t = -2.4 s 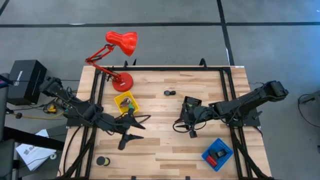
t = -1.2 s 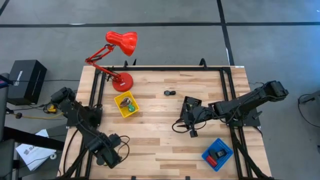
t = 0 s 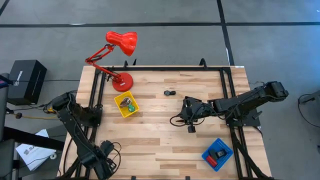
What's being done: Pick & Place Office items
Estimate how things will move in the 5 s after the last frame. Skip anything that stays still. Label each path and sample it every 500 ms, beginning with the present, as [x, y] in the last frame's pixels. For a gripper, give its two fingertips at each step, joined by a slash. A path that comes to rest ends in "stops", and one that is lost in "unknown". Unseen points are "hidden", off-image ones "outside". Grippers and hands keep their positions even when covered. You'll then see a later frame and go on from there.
robot's left gripper: [98, 157]/[106, 164] [98, 158]/[106, 164] [100, 158]/[108, 164] [98, 161]/[104, 167] [100, 161]/[105, 167] [101, 161]/[106, 166] [106, 159]/[111, 164] [117, 152]/[121, 157] [132, 139]/[135, 145] [144, 125]/[147, 131] [145, 121]/[148, 126]

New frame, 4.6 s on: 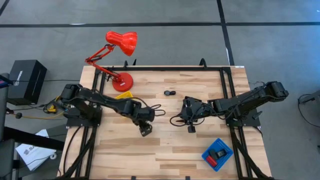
robot's left gripper: [144, 123]/[147, 129] [145, 121]/[148, 126] [145, 119]/[148, 125] [145, 117]/[149, 123] [143, 104]/[147, 111] [137, 96]/[140, 104] [133, 101]/[137, 108] stops
robot's right gripper: [176, 121]/[175, 117] [176, 121]/[175, 117] [176, 121]/[175, 117] [176, 121]/[175, 117] [173, 120]/[172, 116] [159, 125]/[158, 117] [148, 120]/[149, 111] [145, 120]/[146, 112] [143, 119]/[144, 110] [144, 121]/[144, 112] [145, 122]/[146, 114]

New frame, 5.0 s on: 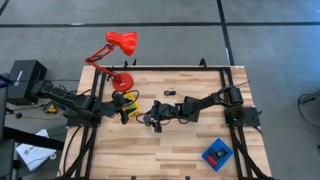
dark cylindrical container with green label: [147, 121] [147, 121] [148, 121] [149, 121] [150, 121] [153, 122] [162, 122] [175, 120] [190, 114] [198, 110] [195, 111]
robot's right gripper: [145, 122]/[146, 114] [146, 122]/[146, 114] [146, 121]/[146, 113] [146, 121]/[147, 114] [149, 122]/[149, 115] [152, 124]/[152, 117] [160, 124]/[161, 116] [173, 122]/[174, 115] [191, 119]/[194, 112] [195, 108]/[199, 102] [192, 108]/[197, 102]

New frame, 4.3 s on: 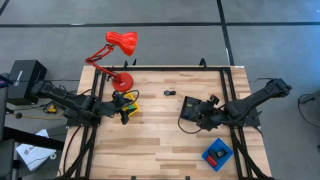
dark cylindrical container with green label: [198, 110] [196, 111] [194, 111] [192, 112] [190, 112] [189, 112] [189, 112] stops
small round blue item: [186, 115] [186, 115] [185, 115] [185, 114] [182, 114] stops
robot's left gripper: [133, 101]/[137, 108] [134, 101]/[137, 108] [134, 101]/[137, 108] [134, 101]/[137, 108] [134, 101]/[137, 108] [134, 101]/[137, 108] [134, 101]/[137, 108] [134, 101]/[137, 108] [134, 101]/[137, 108] [142, 101]/[145, 108] [161, 104]/[164, 110]
robot's right gripper: [196, 112]/[199, 105] [193, 107]/[197, 101] [191, 109]/[196, 103] [190, 111]/[195, 106] [192, 114]/[196, 108] [192, 112]/[196, 106] [191, 112]/[194, 105] [191, 122]/[193, 115] [191, 122]/[191, 122] stops

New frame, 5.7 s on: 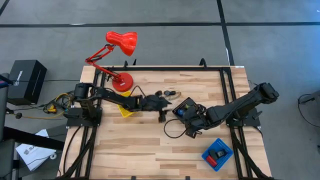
dark cylindrical container with green label: [187, 114] [187, 114] [187, 114] [187, 114] [187, 114] [186, 116] [185, 116] [179, 118] stops
black plastic basket: [186, 111] [186, 111] [186, 111] [187, 111] [187, 111] [185, 113] [183, 115] [178, 117] stops
small round blue item: [181, 112] [181, 112] [181, 112] [181, 112] [181, 111] [180, 114] [178, 115] [174, 117] stops
robot's left gripper: [172, 104]/[173, 110] [173, 108]/[174, 109] [175, 108]/[176, 110] [174, 107]/[175, 110] [173, 106]/[174, 109] [174, 108]/[174, 109] [172, 110]/[172, 110] [167, 112]/[167, 112] [163, 118]/[163, 118] [167, 128]/[167, 128] [168, 124]/[168, 128]
robot's right gripper: [189, 121]/[189, 121] [190, 120]/[190, 120] [190, 120]/[190, 120] [191, 120]/[191, 120] [191, 120]/[191, 120] [191, 120]/[191, 120] [191, 120]/[191, 120] [193, 121]/[193, 121] [197, 119]/[197, 119] [194, 120]/[194, 120] [198, 118]/[198, 118]

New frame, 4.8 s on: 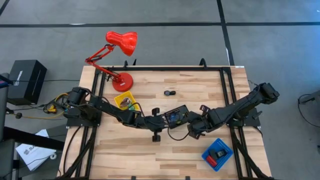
dark cylindrical container with green label: [179, 118] [179, 118] [178, 118] [171, 120] stops
black plastic basket: [177, 117] [177, 117] [177, 118] [170, 119] stops
small round blue item: [173, 117] [173, 117] [173, 117] [166, 118] stops
robot's left gripper: [168, 125]/[168, 127] [167, 124]/[167, 128] [154, 120]/[154, 124] [144, 114]/[143, 118] [142, 117]/[142, 120] [151, 119]/[151, 126] [159, 123]/[161, 130] [159, 120]/[162, 128] [159, 119]/[162, 128] [161, 121]/[165, 129] [161, 117]/[165, 125]
robot's right gripper: [193, 121]/[193, 121] [196, 116]/[196, 116] [191, 113]/[191, 113] [185, 118]/[185, 118] [181, 123]/[181, 123] [182, 114]/[182, 114] [182, 108]/[182, 108] [178, 107]/[178, 107] stops

